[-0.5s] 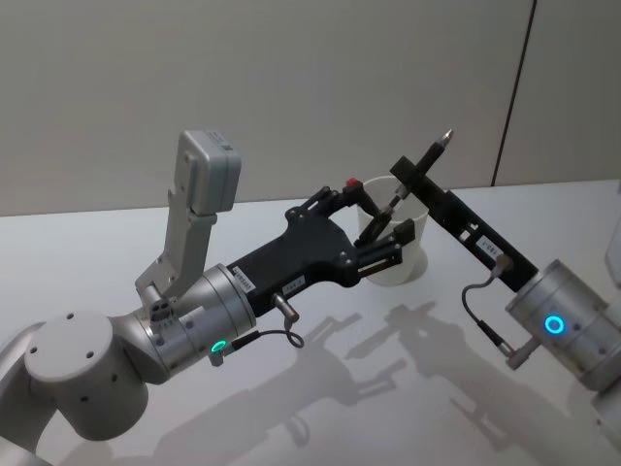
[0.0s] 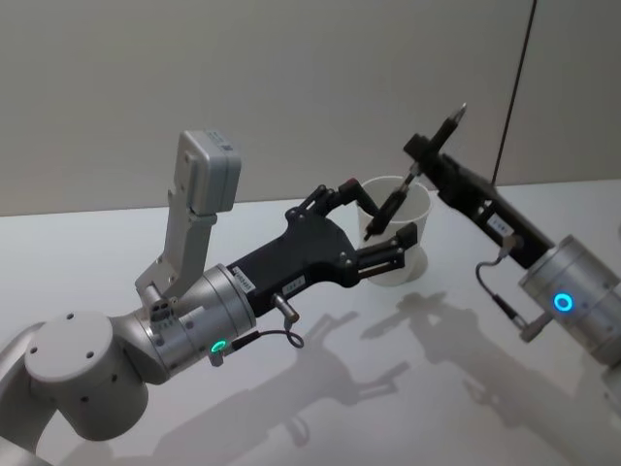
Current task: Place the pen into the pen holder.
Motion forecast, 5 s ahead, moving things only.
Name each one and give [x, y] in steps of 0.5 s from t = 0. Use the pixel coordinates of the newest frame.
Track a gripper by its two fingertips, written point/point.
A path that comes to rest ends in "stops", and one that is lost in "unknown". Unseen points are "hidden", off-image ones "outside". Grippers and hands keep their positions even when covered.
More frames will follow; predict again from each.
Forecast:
black and silver pen: [415, 172] [425, 156] [435, 141] [437, 132] [412, 151] [405, 211] [404, 239] stops
robot's left gripper: [359, 190]/[413, 233] [359, 190]/[413, 233] [359, 190]/[413, 233] [359, 190]/[413, 233] [359, 190]/[413, 233] [359, 190]/[413, 233] [359, 190]/[413, 233] [359, 190]/[413, 233] [359, 190]/[413, 233] [337, 185]/[393, 224] [297, 175]/[357, 210]
robot's right gripper: [416, 137]/[421, 139] [442, 101]/[450, 99] [451, 89]/[460, 86] [426, 107]/[434, 103] [398, 130]/[406, 126] [381, 143]/[400, 133] [366, 153]/[409, 129] [386, 138]/[438, 115] [426, 129]/[481, 110] [435, 146]/[492, 127] [455, 183]/[516, 163]

